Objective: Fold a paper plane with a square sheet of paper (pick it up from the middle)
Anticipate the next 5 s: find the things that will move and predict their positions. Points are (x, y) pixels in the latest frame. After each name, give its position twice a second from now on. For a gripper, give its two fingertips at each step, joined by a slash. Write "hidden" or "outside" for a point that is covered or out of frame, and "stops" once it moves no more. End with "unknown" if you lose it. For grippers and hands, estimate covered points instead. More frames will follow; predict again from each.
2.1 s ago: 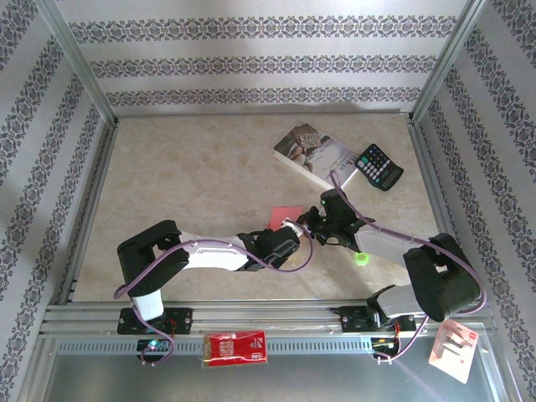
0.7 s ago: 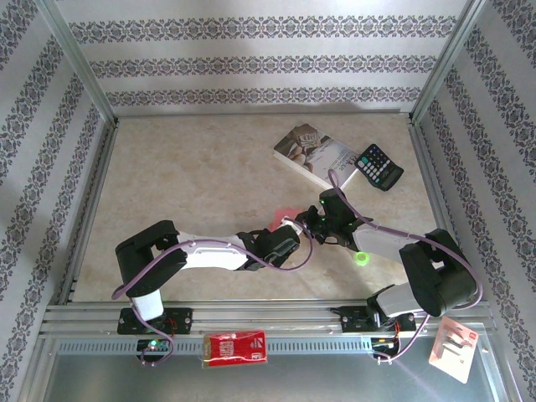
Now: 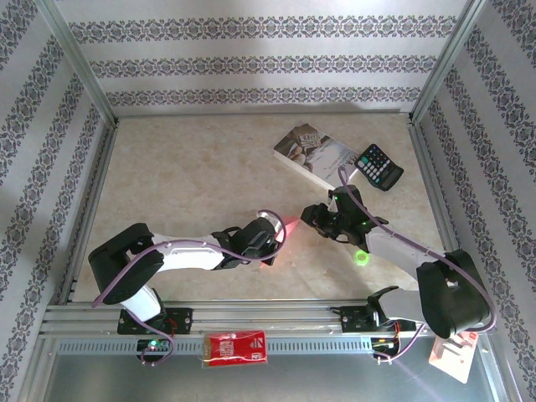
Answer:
robot's right gripper: (302, 217)/(308, 222) (300, 217)/(308, 221) (290, 222)/(299, 225) (286, 221)/(296, 222) (284, 226)/(294, 226) (278, 233)/(285, 232) (276, 234)/(280, 234) (277, 238)/(281, 237) (278, 233)/(281, 233) stops

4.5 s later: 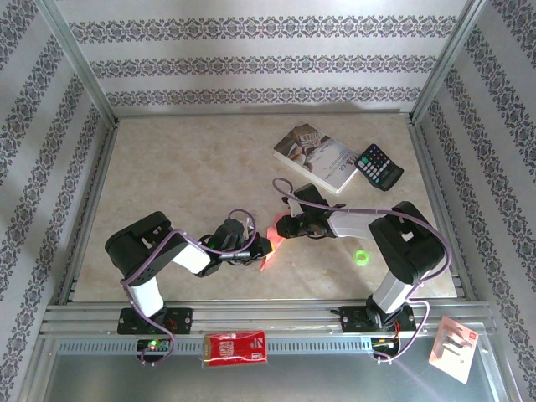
robot's left gripper: (273, 248)/(273, 248) (273, 248)/(273, 248) (268, 249)/(272, 248) (266, 254)/(267, 254) (267, 256)/(267, 256) (262, 253)/(265, 251) (274, 251)/(274, 251) (272, 255)/(272, 255) stops

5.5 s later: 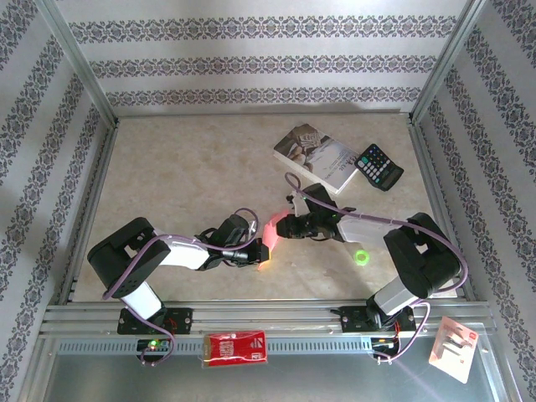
robot's left gripper: (270, 257)/(270, 257) (270, 257)/(270, 257) (269, 257)/(269, 257) (270, 257)/(270, 257) (270, 257)/(270, 257) (270, 257)/(270, 257) (271, 257)/(271, 257) (271, 257)/(271, 257) (268, 260)/(268, 260) (264, 268)/(264, 268) (262, 270)/(262, 270)
robot's right gripper: (276, 231)/(278, 231) (269, 243)/(271, 243) (271, 242)/(273, 242) (274, 237)/(276, 237) (282, 225)/(283, 226) (302, 201)/(303, 202) (275, 222)/(277, 222) (274, 232)/(276, 233) stops

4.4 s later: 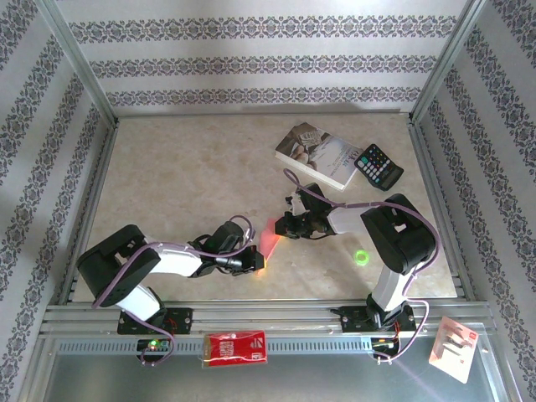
robot's left gripper: (265, 266)/(265, 266) (262, 270)/(262, 270) (262, 271)/(262, 271) (257, 278)/(257, 278) (270, 261)/(270, 261) (265, 263)/(265, 263) (265, 264)/(265, 264) (265, 263)/(265, 263) (265, 263)/(265, 263) (265, 261)/(268, 260) (227, 221)/(238, 216)
robot's right gripper: (275, 233)/(276, 233) (275, 233)/(275, 233) (275, 233)/(275, 233) (274, 233)/(275, 233) (274, 233)/(275, 233) (274, 232)/(275, 232) (271, 248)/(272, 248) (266, 253)/(267, 254) (269, 249)/(269, 249) (288, 220)/(290, 221) (265, 235)/(284, 234)

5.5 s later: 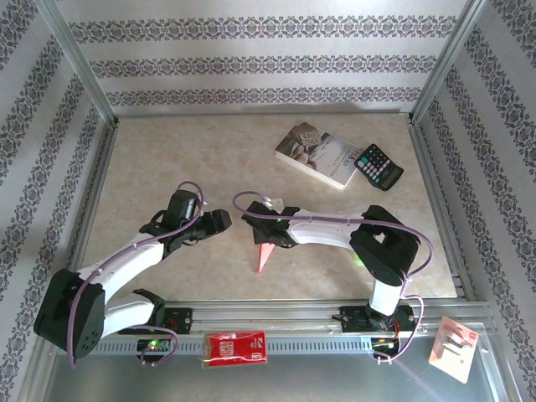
red paper sheet: (269, 238) (271, 239) (278, 242) (281, 244) (281, 243) (279, 239) (271, 229) (265, 224) stops
robot's left gripper: (217, 226)/(230, 220) (219, 229)/(232, 224) (252, 240)/(263, 236) (267, 238)/(276, 235) (264, 243)/(273, 241) (269, 240)/(270, 240) (258, 228)/(258, 228) (248, 228)/(248, 228) (244, 227)/(251, 224) (189, 184)/(216, 178) (143, 196)/(173, 190)
robot's right gripper: (263, 233)/(286, 230) (280, 231)/(286, 231) (296, 240)/(296, 240) (295, 240)/(295, 240) (294, 238)/(294, 239) (295, 238)/(295, 238) (291, 224)/(291, 224) (282, 218)/(283, 218) (281, 212)/(287, 214) (324, 179)/(349, 182) (363, 191)/(393, 196)

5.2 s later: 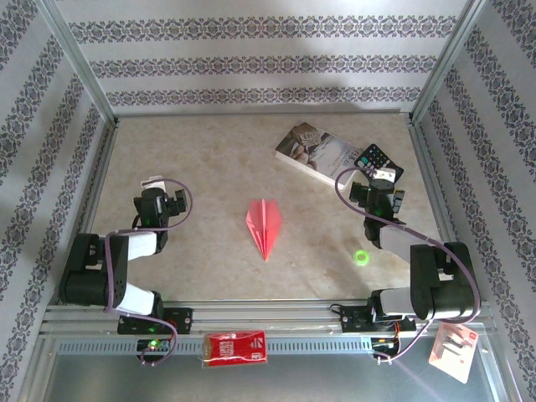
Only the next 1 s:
robot's right gripper: (361, 184)/(391, 190) (355, 179)/(383, 183) (351, 180)/(379, 183)

